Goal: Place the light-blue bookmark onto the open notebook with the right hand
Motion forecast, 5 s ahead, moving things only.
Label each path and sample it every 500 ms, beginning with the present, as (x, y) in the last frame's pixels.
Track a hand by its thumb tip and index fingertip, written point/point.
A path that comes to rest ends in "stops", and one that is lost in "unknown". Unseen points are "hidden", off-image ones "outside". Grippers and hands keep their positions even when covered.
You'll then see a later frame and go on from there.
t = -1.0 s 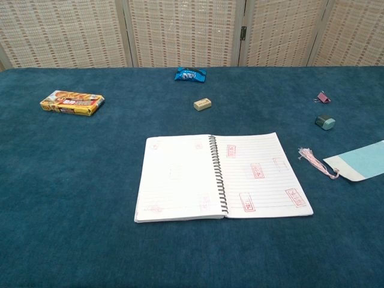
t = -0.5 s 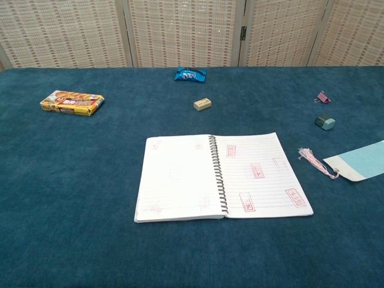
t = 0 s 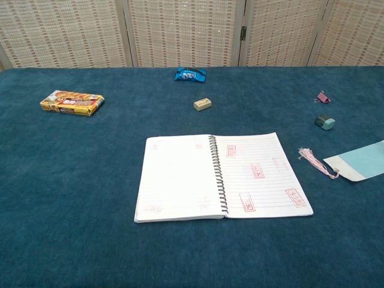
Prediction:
light-blue bookmark with pink tassel: (378, 158) (378, 158) (378, 158) (378, 158) (378, 158) (379, 158) (358, 149) (302, 136) (257, 163) (276, 187) (264, 175)
silver and black robot hand: outside (383, 154)/(367, 131) (383, 166)/(362, 142) (383, 172)/(356, 147) (383, 174)/(354, 149) (383, 173)/(356, 148) (365, 161)/(339, 136) (316, 148)/(286, 120) (281, 170)/(237, 142) (299, 188)/(253, 174) (281, 175)/(241, 170)

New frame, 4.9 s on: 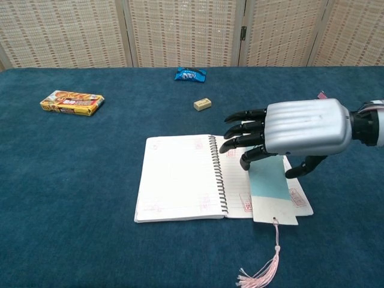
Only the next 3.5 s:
light-blue bookmark with pink tassel: (268, 175) (245, 176) stops
silver and black robot hand: (286, 175)/(246, 169) (261, 176)/(223, 172) (256, 173)/(219, 170) (257, 172)/(220, 169) (260, 172)/(223, 169) (262, 171)/(214, 166) (261, 148)/(207, 115) (331, 119)/(301, 50)

